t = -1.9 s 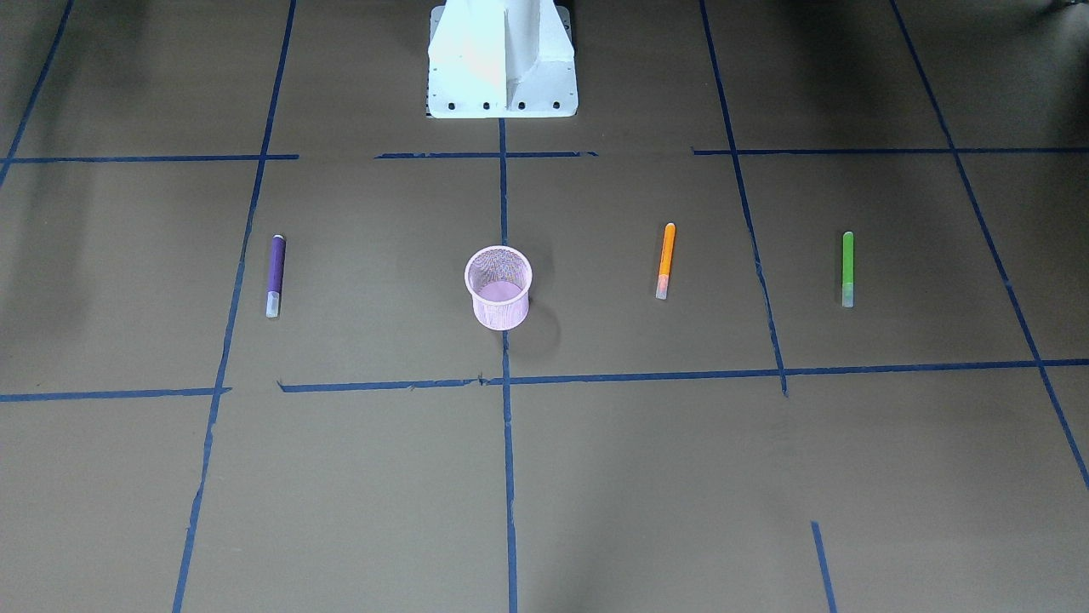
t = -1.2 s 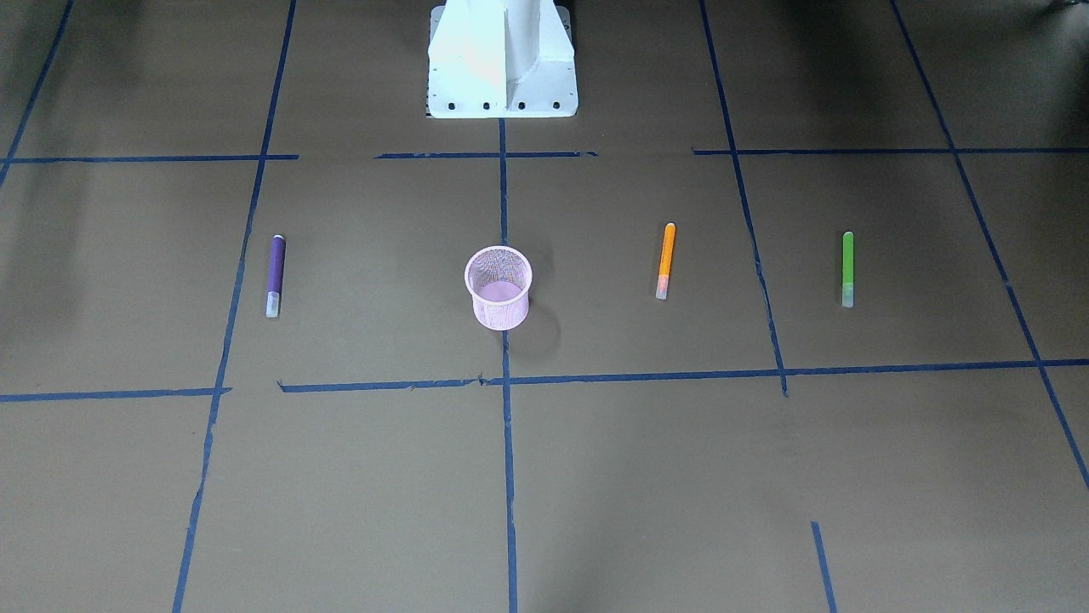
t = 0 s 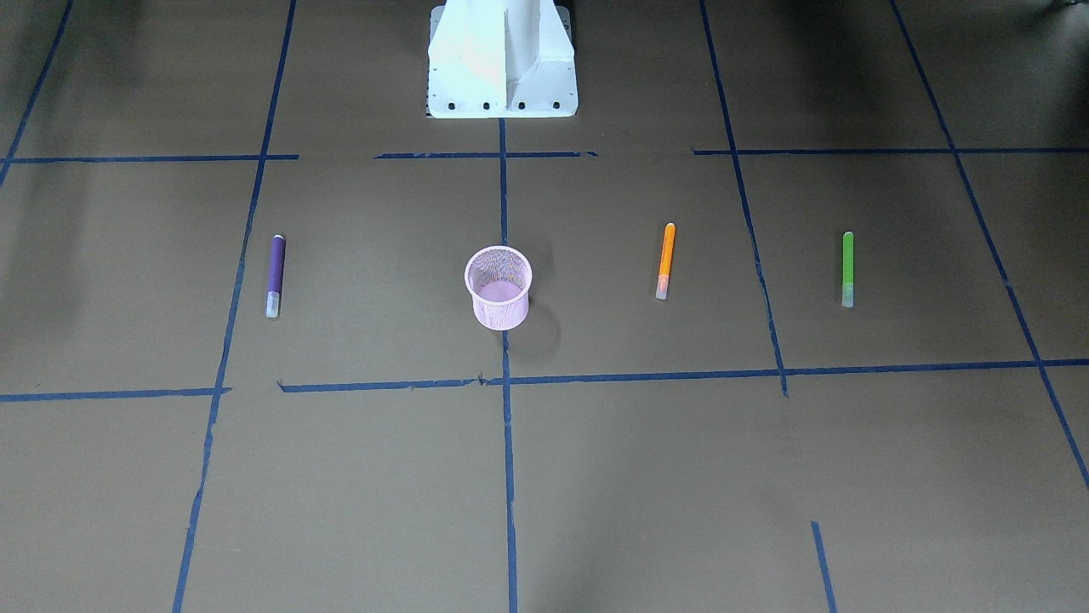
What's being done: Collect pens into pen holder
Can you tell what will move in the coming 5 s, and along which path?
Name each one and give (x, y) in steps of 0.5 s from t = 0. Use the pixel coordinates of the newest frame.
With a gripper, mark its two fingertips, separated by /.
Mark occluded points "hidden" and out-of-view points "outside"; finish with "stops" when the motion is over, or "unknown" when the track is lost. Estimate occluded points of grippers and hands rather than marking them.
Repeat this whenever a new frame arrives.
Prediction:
robot's left gripper: outside outside (1081, 183)/(1029, 158) (979, 241)/(929, 213) (921, 273)/(867, 251) (888, 294)/(837, 277) (878, 294)/(837, 281) (870, 292)/(837, 281) (865, 291)/(836, 280) (861, 289)/(835, 280) (846, 284)/(836, 281)

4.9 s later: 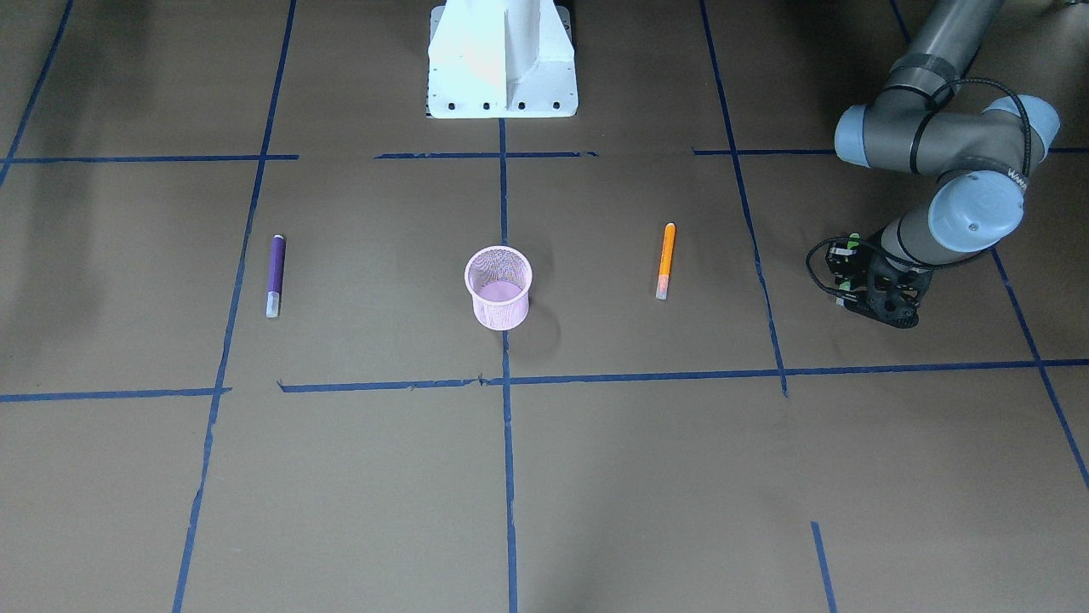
green pen: (847, 269) (755, 258) (662, 246) (599, 245) (555, 251) (510, 257) (494, 264) (497, 274) (500, 284) stops
robot's left gripper: (849, 285)/(839, 282) (802, 281)/(791, 276) (680, 271)/(668, 265) (562, 254)/(548, 250) (495, 276)/(481, 272) (488, 278)/(475, 274) (500, 283)/(473, 274) (525, 286)/(464, 264) (595, 309)/(533, 288) (627, 302)/(564, 282) (628, 302)/(564, 281)

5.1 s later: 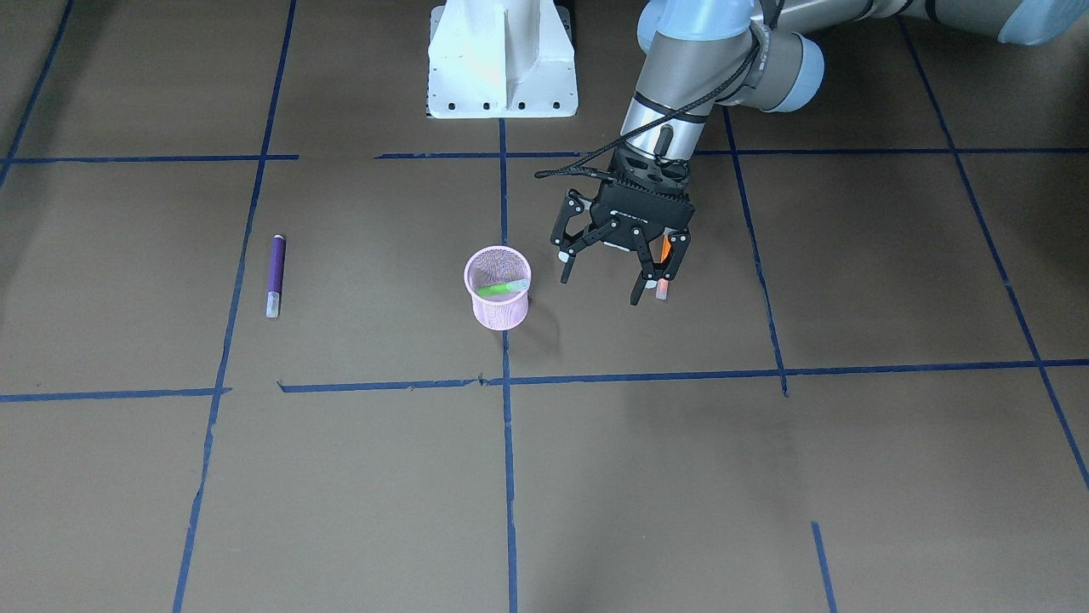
yellow pen: hidden hidden hidden hidden hidden hidden (15, 255) (245, 245) (383, 245) (437, 255) (481, 264)
robot's right gripper: outside outside outside outside outside outside (51, 273)/(37, 277) (289, 257)/(275, 262) (420, 240)/(406, 244) (478, 253)/(464, 255) (491, 271)/(477, 272)

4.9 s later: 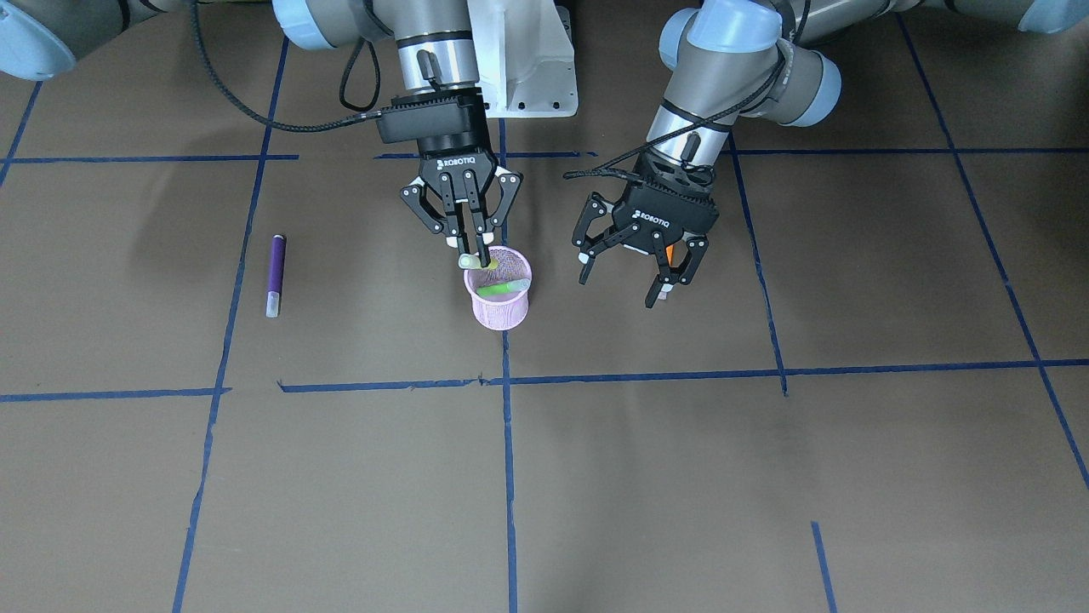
yellow pen: (480, 262) (488, 272) (496, 282) (502, 289) stops
robot's left gripper: (643, 305)/(582, 283) (643, 305)/(582, 283) (645, 307)/(584, 285) (656, 309)/(599, 291) (679, 297)/(622, 285) (682, 283)/(623, 272) (690, 281)/(632, 272) (686, 279)/(641, 274) (693, 271)/(656, 267) (688, 273)/(654, 267) (680, 282)/(649, 274)
robot's right gripper: (489, 271)/(475, 272) (493, 271)/(476, 272) (517, 249)/(446, 255) (438, 257)/(368, 262) (337, 273)/(272, 270) (280, 288)/(215, 281) (253, 292)/(188, 285) (201, 277)/(131, 281) (188, 272)/(118, 277) stops

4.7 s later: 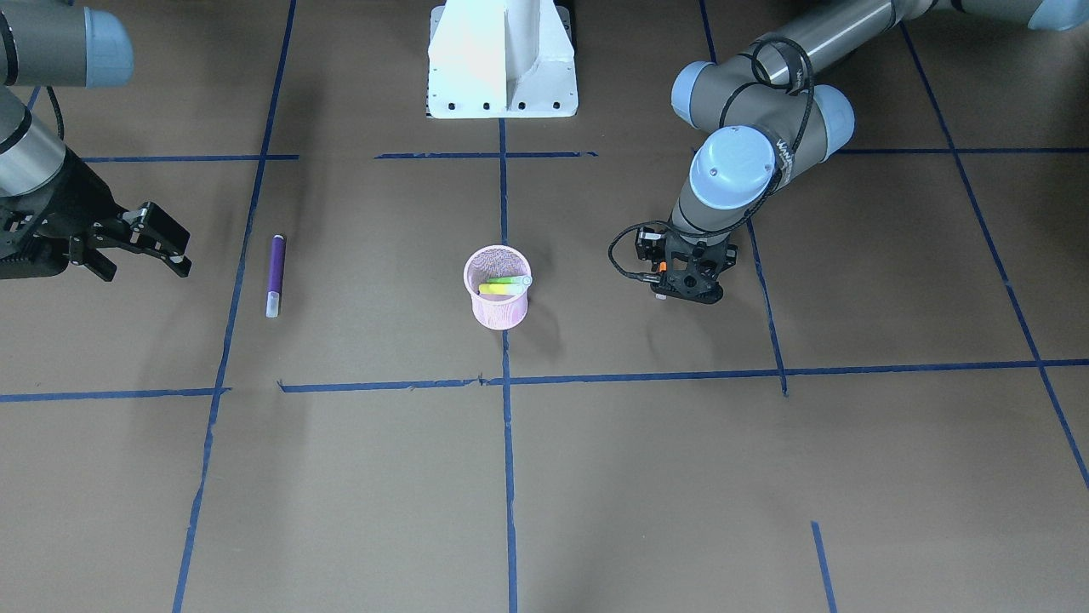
orange pen: (665, 261) (665, 262) (665, 263) (643, 258) (609, 250) (574, 241) (530, 251) (496, 265) (491, 283) stops
robot's left gripper: (686, 277)/(653, 269) (676, 284)/(648, 277) (667, 283)/(657, 280) (649, 275)/(638, 272) (618, 256)/(606, 252) (570, 260)/(557, 256) (524, 263)/(511, 260) (494, 275)/(481, 273) (490, 282)/(472, 278) (509, 282)/(459, 271) (543, 277)/(492, 264)
robot's right gripper: (186, 272)/(117, 277) (186, 273)/(116, 277) (187, 273)/(118, 277) (188, 273)/(119, 276) (188, 273)/(118, 276) (185, 276)/(116, 278) (186, 275)/(116, 277) (187, 272)/(117, 275) (186, 272)/(116, 276) (188, 272)/(118, 276) (250, 270)/(183, 277)

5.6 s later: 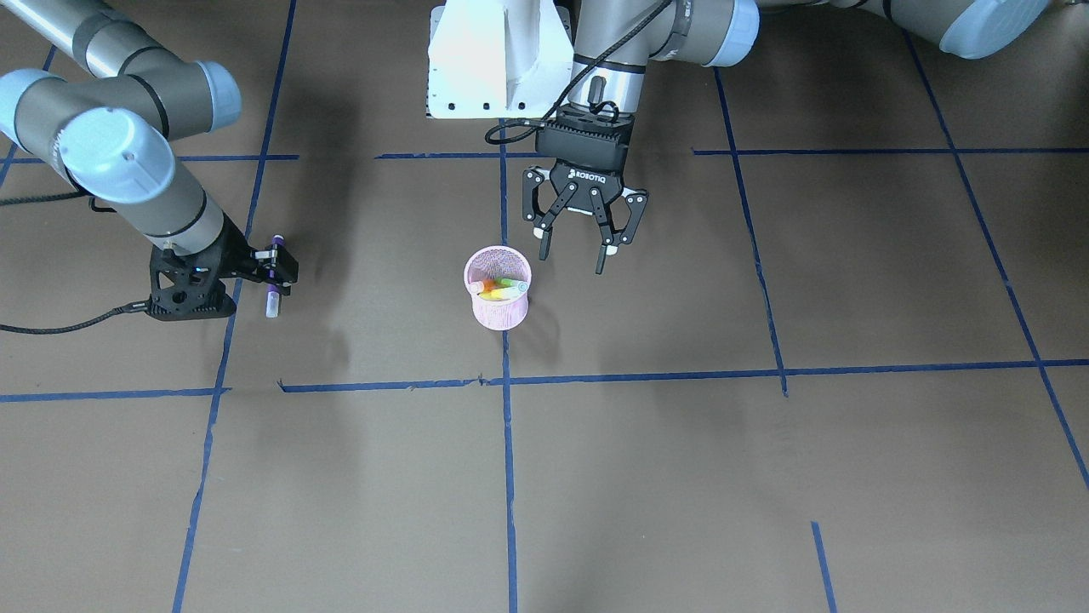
purple pen: (276, 276) (276, 276) (276, 276) (276, 276) (277, 276) (290, 273) (311, 269) (367, 270) (426, 270) (459, 273) (471, 276)
robot's left gripper: (595, 272)/(543, 259) (599, 271)/(547, 258) (601, 270)/(548, 257) (602, 270)/(549, 257) (602, 270)/(549, 257) (602, 270)/(549, 257) (603, 270)/(550, 257) (616, 274)/(564, 259) (638, 276)/(587, 260) (670, 272)/(619, 255) (672, 273)/(622, 256)
robot's right gripper: (288, 291)/(228, 295) (296, 293)/(242, 294) (301, 286)/(253, 288) (295, 289)/(259, 290) (287, 289)/(269, 290) (289, 288)/(278, 288) (321, 281)/(309, 281) (404, 271)/(391, 271) (458, 274)/(445, 274) (475, 269)/(462, 268) (479, 265)/(466, 265)

